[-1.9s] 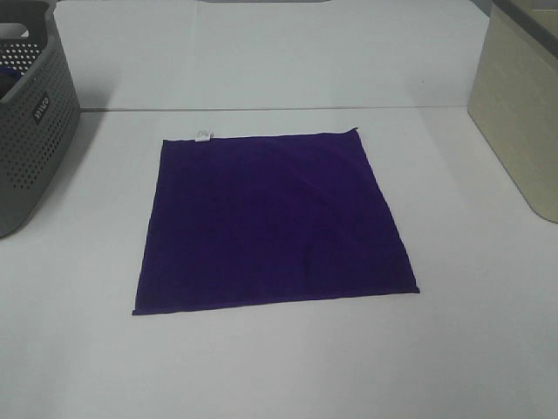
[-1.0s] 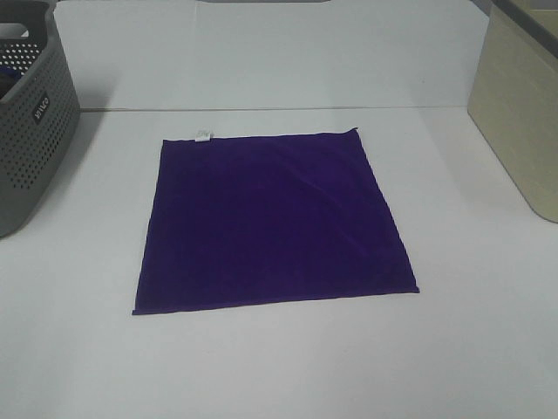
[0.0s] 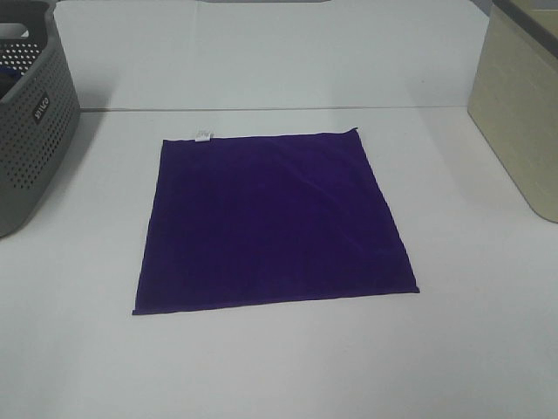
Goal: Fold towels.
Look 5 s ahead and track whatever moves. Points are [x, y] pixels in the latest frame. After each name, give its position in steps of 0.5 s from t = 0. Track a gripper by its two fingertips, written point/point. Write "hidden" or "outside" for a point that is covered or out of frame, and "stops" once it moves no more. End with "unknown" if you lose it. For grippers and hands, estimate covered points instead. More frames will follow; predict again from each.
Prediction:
left gripper: outside outside outside outside outside outside [71, 247]/[17, 270] [131, 267]/[69, 288] [138, 267]/[77, 291] [147, 264]/[89, 289] [159, 264]/[101, 289]
right gripper: outside outside outside outside outside [513, 215]/[550, 245] [451, 194]/[506, 226] [419, 229]/[462, 263] [419, 234]/[462, 266] [421, 237]/[469, 262] [405, 254]/[449, 276]

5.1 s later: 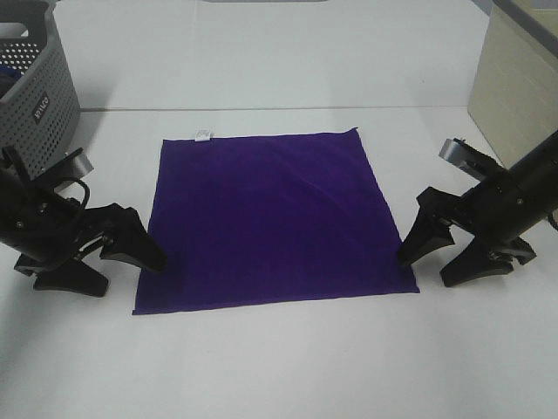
purple towel: [270, 223] [270, 222] [272, 222] [268, 223] [263, 197] [264, 172] [264, 173] [264, 178] [264, 178] [267, 178] [279, 178]
left gripper: [162, 264]/[105, 289] [205, 278]/[151, 288] [189, 294]/[183, 295] [158, 293]/[152, 294] [150, 227]/[144, 228] [173, 150]/[168, 151] [181, 147]/[158, 144] [178, 149]/[127, 145] [177, 162]/[131, 171] [212, 169]/[169, 177] [203, 185]/[196, 186]
right gripper: [400, 259]/[444, 280] [375, 272]/[398, 281] [372, 278]/[377, 281] [370, 276]/[376, 278] [361, 208]/[365, 210] [352, 139]/[357, 139] [347, 152]/[367, 152] [343, 162]/[389, 163] [349, 144]/[398, 145] [351, 144]/[403, 145] [354, 150]/[405, 152]

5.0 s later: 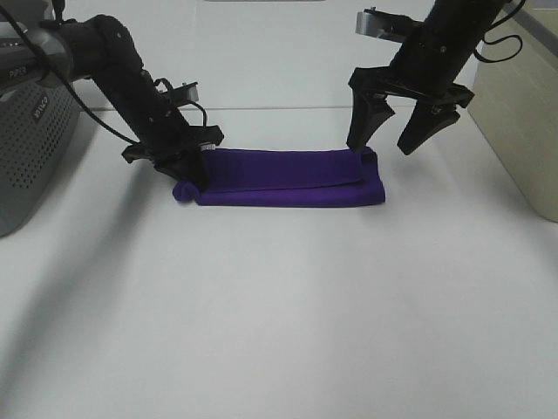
purple towel: [279, 178] [248, 172] [273, 181] [281, 181] [282, 178] [282, 178] [311, 188] [319, 189] [323, 189] stops
left gripper: [203, 185]/[196, 186] [186, 140]/[179, 143] [275, 165]/[268, 167] [319, 155]/[285, 158] [282, 133]/[240, 139] [306, 164]/[264, 164] [358, 184]/[317, 184] [376, 187]/[336, 190] [390, 188]/[349, 194] [364, 145]/[318, 150] outside
right gripper: [354, 150]/[405, 152] [357, 135]/[409, 136] [363, 103]/[417, 106] [364, 94]/[419, 98] [367, 82]/[424, 87] [373, 64]/[430, 69] [375, 54]/[434, 60] [376, 53]/[434, 58] [376, 53]/[434, 58] [392, 10]/[453, 18] outside

